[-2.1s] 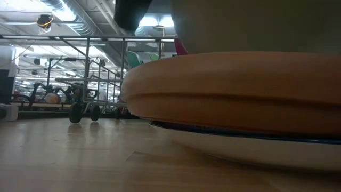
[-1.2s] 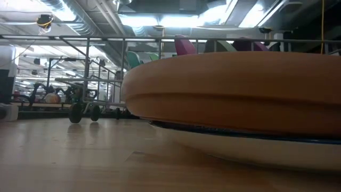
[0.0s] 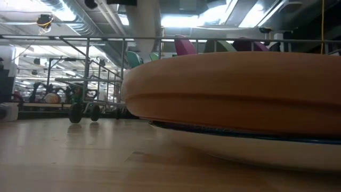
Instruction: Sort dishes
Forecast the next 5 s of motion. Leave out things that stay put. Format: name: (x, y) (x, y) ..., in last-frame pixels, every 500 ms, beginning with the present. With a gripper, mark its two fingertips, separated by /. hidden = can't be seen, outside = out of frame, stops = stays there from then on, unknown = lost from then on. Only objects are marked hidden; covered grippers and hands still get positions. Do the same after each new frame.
cream white plate: (143, 8) (157, 25) (165, 37) (163, 48) (160, 58) (162, 64) (168, 70) stops
robot's left gripper: (138, 3)/(138, 3) (156, 11)/(156, 11) (167, 23)/(167, 24) (172, 46)/(171, 46) (172, 59)/(167, 61) (162, 71)/(157, 75) (146, 67)/(142, 70) (143, 35)/(140, 35) outside outside (113, 55)/(82, 45)
robot's right gripper: outside outside outside outside outside outside outside outside outside (315, 48)/(312, 57) (321, 82)/(317, 87)

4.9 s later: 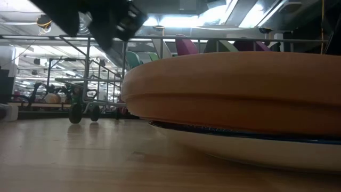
translucent green plate: hidden hidden hidden hidden hidden hidden (269, 65) hidden (187, 60) (126, 88) (81, 100)
robot's left gripper: (105, 48)/(77, 36) (165, 25)/(137, 21) (171, 74)/(141, 84) (181, 74)/(152, 89) (193, 86)/(165, 106) (185, 90)/(184, 90) (191, 83)/(191, 84) (192, 43)/(192, 43) (144, 32)/(144, 32) (67, 71)/(66, 71) (18, 72)/(18, 72)
robot's right gripper: (321, 77)/(317, 83) (319, 82)/(316, 88) (319, 81)/(315, 87) (320, 82)/(317, 88) (320, 81)/(316, 87) (319, 48)/(310, 60) outside/(301, 12) outside/(310, 20) outside/(312, 22) stops

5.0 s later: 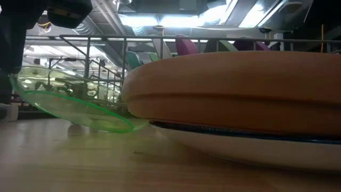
terracotta orange plate: (246, 93) (246, 93) (246, 93) (246, 93) (246, 93) (246, 93) (240, 94) (210, 64) (198, 24) hidden (65, 1)
translucent green plate: (81, 100) (74, 108) (74, 132) (74, 132) (74, 132) (74, 132) (74, 132) (67, 132) (64, 131) stops
blue patterned plate: (266, 145) (266, 145) (266, 145) (266, 145) (266, 145) (266, 145) (266, 145) (253, 141) (249, 141) stops
robot's left gripper: (18, 72)/(18, 72) (13, 85)/(13, 85) (13, 125)/(3, 126) (13, 114)/outside (101, 42)/(58, 42) (137, 66)/(102, 70) (142, 117)/(110, 128) (131, 106)/(128, 107) outside outside outside
robot's right gripper: outside/(311, 22) outside/(311, 21) outside/(311, 21) outside/(316, 21) outside/(317, 22) outside/(316, 22) outside/(319, 22) outside/(319, 20) outside outside outside

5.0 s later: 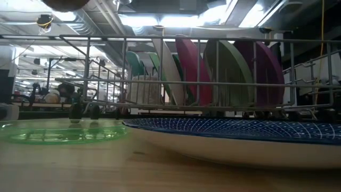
cream white plate: (168, 70) (168, 70) (170, 71) (172, 71) (172, 71) (172, 71) (172, 71) (174, 71) (177, 71) (176, 71) (174, 71)
terracotta orange plate: (65, 1) (67, 5) (67, 9) (70, 8) (74, 3) hidden hidden (140, 22) (149, 26) (149, 37) (150, 51)
robot's left gripper: outside outside outside outside outside outside outside outside outside (150, 3)/(150, 3) (151, 35)/(152, 31)

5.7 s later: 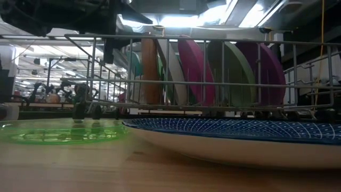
translucent green plate: (64, 131) (64, 131) (64, 131) (64, 131) (64, 131) (64, 131) (64, 131) (64, 131) (64, 131) (66, 127) (74, 81)
robot's left gripper: (150, 36)/(154, 24) (149, 43)/(153, 32) (139, 44)/(143, 35) (124, 19)/(126, 10) outside outside (6, 117)/outside (6, 128)/outside (16, 131)/outside (1, 131)/outside outside

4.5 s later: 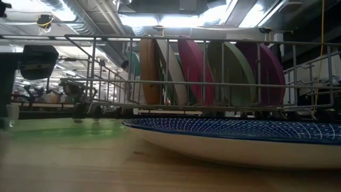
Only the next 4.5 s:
translucent green plate: (66, 127) (74, 81) (81, 35) hidden hidden (124, 28) (128, 36) (131, 46) (131, 51) (130, 62)
robot's left gripper: (1, 131)/outside outside outside outside outside outside outside (130, 13)/(130, 13) (128, 17)/(128, 17) (126, 30)/(126, 30)

